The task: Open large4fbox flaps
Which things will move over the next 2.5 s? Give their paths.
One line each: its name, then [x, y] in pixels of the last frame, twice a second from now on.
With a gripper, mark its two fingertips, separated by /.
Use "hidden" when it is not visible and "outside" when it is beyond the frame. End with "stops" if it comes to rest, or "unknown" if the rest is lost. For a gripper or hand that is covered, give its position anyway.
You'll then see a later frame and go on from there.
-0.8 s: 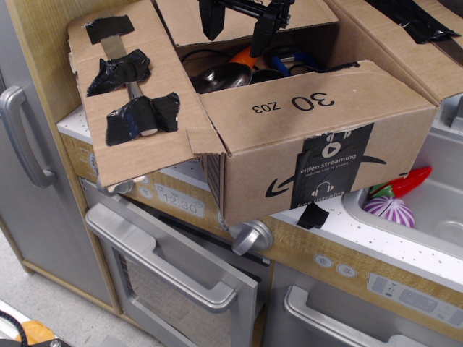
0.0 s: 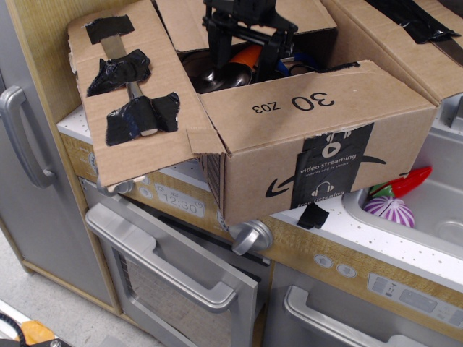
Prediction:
cardboard box flap marked 30 Z03: [309, 103] [309, 102] [312, 90] [325, 87] [343, 102] [357, 114]
black robot gripper: [219, 69]/[262, 84] [230, 83]/[272, 88] [244, 81]/[291, 77] [269, 75]/[327, 74] [299, 78]/[367, 81] [323, 80]/[399, 87]

